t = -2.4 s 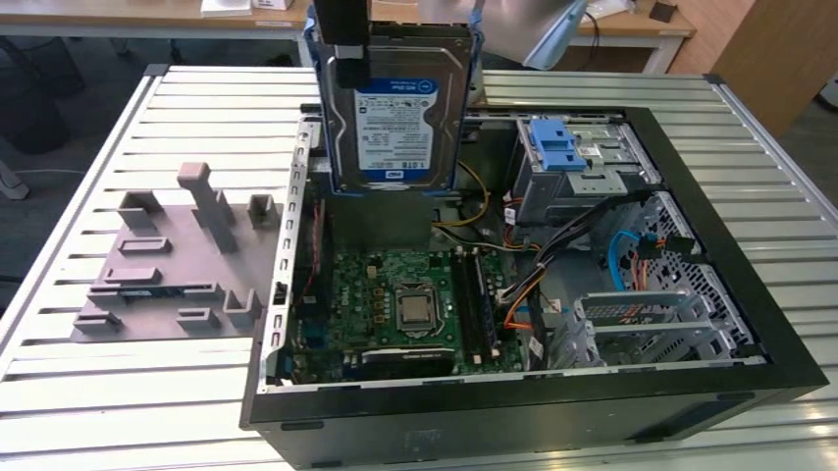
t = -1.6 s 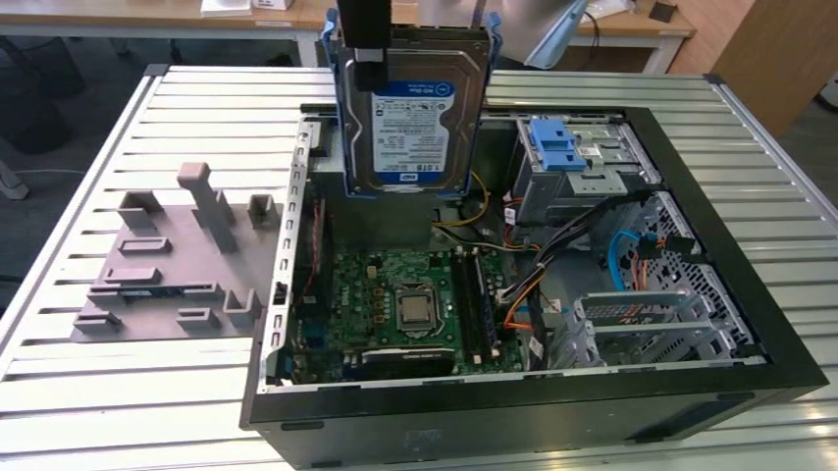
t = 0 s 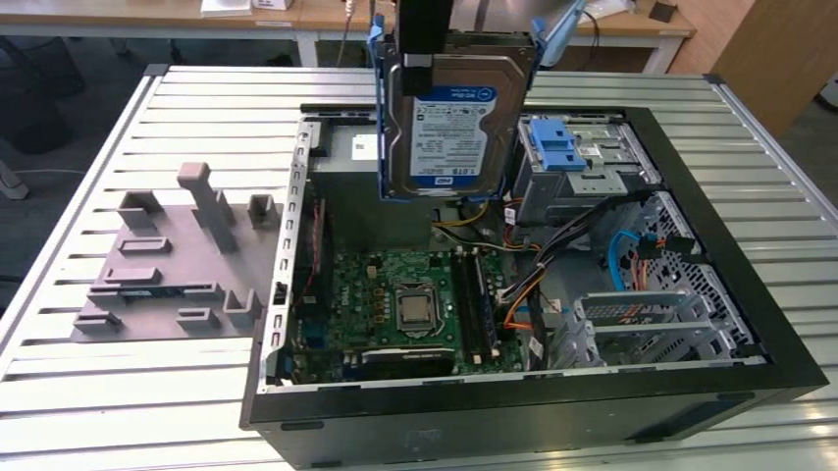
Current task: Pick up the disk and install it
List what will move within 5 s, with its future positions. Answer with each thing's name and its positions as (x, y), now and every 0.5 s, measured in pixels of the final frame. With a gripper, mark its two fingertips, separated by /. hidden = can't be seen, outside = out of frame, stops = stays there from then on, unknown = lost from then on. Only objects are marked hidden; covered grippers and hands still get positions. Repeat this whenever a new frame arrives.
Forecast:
hard disk in blue caddy: (452, 116) (467, 118) (483, 120) (495, 124) (502, 131) (509, 138) (519, 148) (528, 158) (538, 167) (548, 177) (557, 185)
gripper: (412, 73)/(414, 93) (427, 74)/(430, 95) (444, 76)/(447, 97) (461, 79)/(466, 101) (465, 83)/(470, 105) (468, 94)/(473, 116) (472, 107)/(477, 132) (478, 120)/(484, 146) (497, 126)/(504, 152) (508, 130)/(516, 156) (512, 142)/(520, 170)

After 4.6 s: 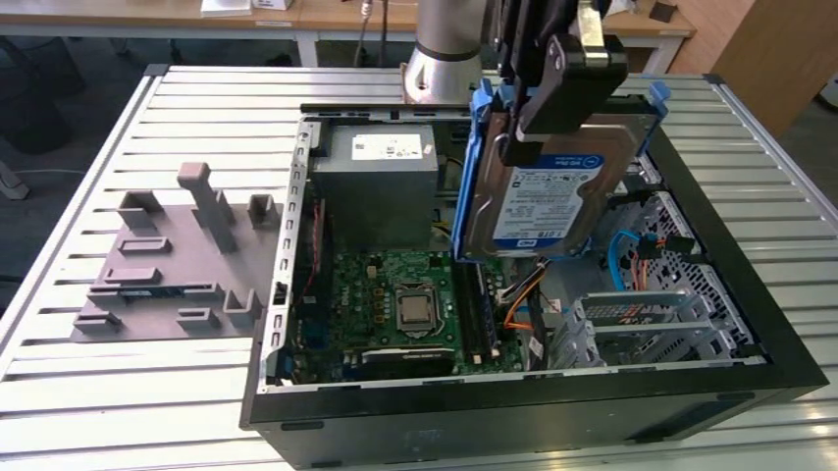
hard disk in blue caddy: (550, 179) (559, 187) (569, 195) (578, 203) (587, 208) (597, 212) (606, 216) (617, 220) (629, 224) (638, 227) (646, 229)
gripper: (509, 132)/(516, 158) (512, 145)/(521, 173) (518, 154)/(526, 183) (536, 156)/(546, 186) (545, 163)/(556, 193) (551, 175)/(562, 206) (563, 178)/(575, 209) (577, 180)/(590, 212) (590, 183)/(604, 214) (599, 184)/(613, 216) (610, 186)/(624, 217)

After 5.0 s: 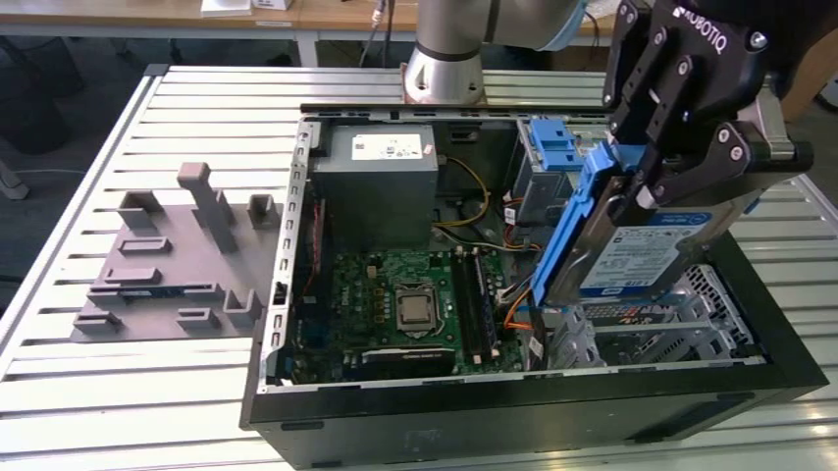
hard disk in blue caddy: (646, 229) (655, 230) (667, 231) (681, 232) (694, 233) (698, 236) (701, 240) (702, 244) (700, 248) stops
gripper: (610, 186)/(624, 217) (618, 187)/(633, 218) (630, 189)/(646, 220) (646, 190)/(663, 221) (664, 192)/(682, 222) (670, 194)/(688, 224) (670, 198)/(689, 228) (672, 203)/(691, 233) (671, 208)/(689, 238) stops

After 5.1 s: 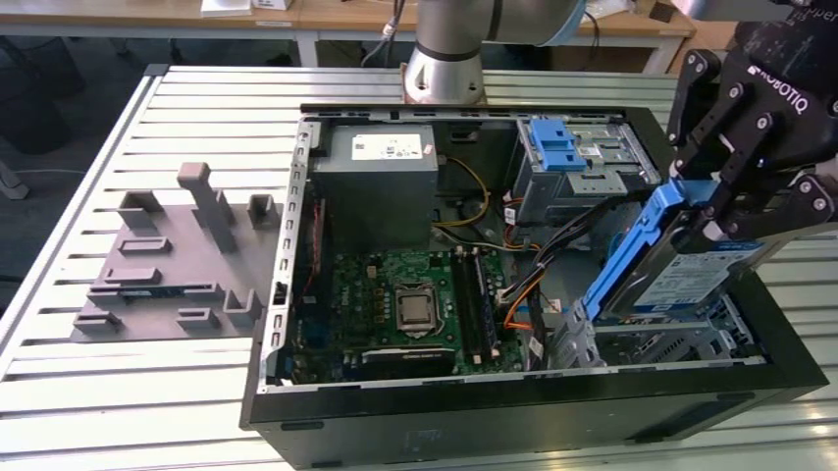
hard disk in blue caddy: (699, 254) (698, 255) (696, 258) (693, 261) (691, 263) (690, 266) (689, 267) (686, 270) (682, 274) (678, 278) (674, 283)
gripper: (671, 214)/(689, 244) (669, 216)/(687, 247) (668, 219)/(685, 250) (665, 223)/(682, 253) (663, 226)/(680, 256) (662, 227)/(678, 257) (661, 229)/(677, 259) (658, 233)/(674, 263) (655, 237)/(670, 267) (652, 241)/(667, 271) (649, 245)/(664, 275)

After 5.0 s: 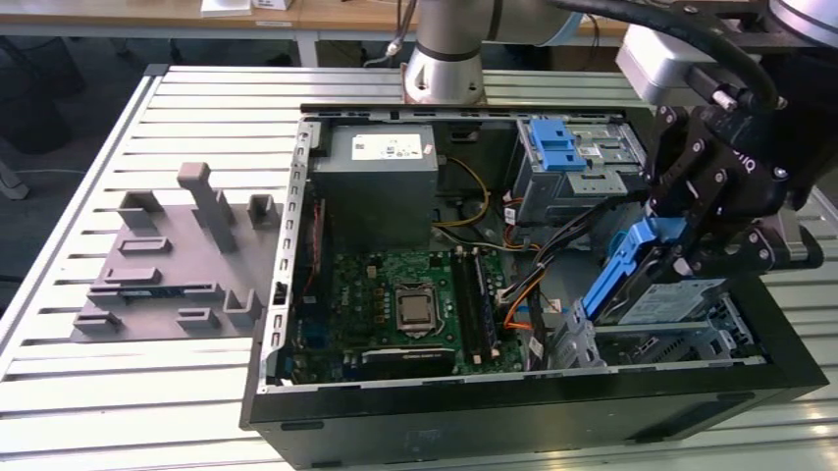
hard disk in blue caddy: (674, 283) (667, 289) (656, 300) (621, 335) stops
gripper: (649, 245)/(664, 275) (646, 250)/(660, 279) (643, 254)/(657, 283) (639, 252)/(657, 290) (636, 257)/(653, 293) (637, 273)/(644, 287) (637, 283)/(638, 284) (636, 285)/(636, 286) (634, 287)/(634, 288) (634, 289)/(634, 289) (642, 289)/(642, 290)

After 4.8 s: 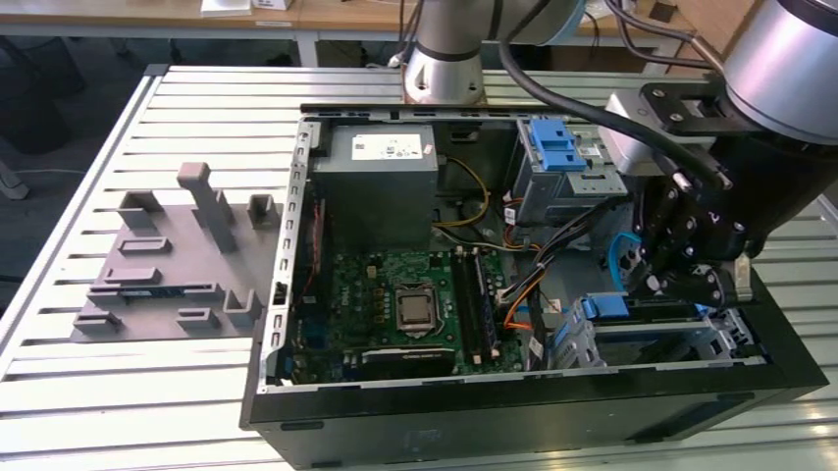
gripper: (639, 289)/(639, 289) (644, 289)/(645, 290) (649, 290)/(649, 291) (658, 291)/(658, 291) (671, 290)/(671, 291) (682, 288)/(682, 289) (687, 284)/(688, 285) (687, 277)/(687, 278) (683, 267)/(683, 268) (685, 259)/(685, 260) (684, 255)/(685, 256)

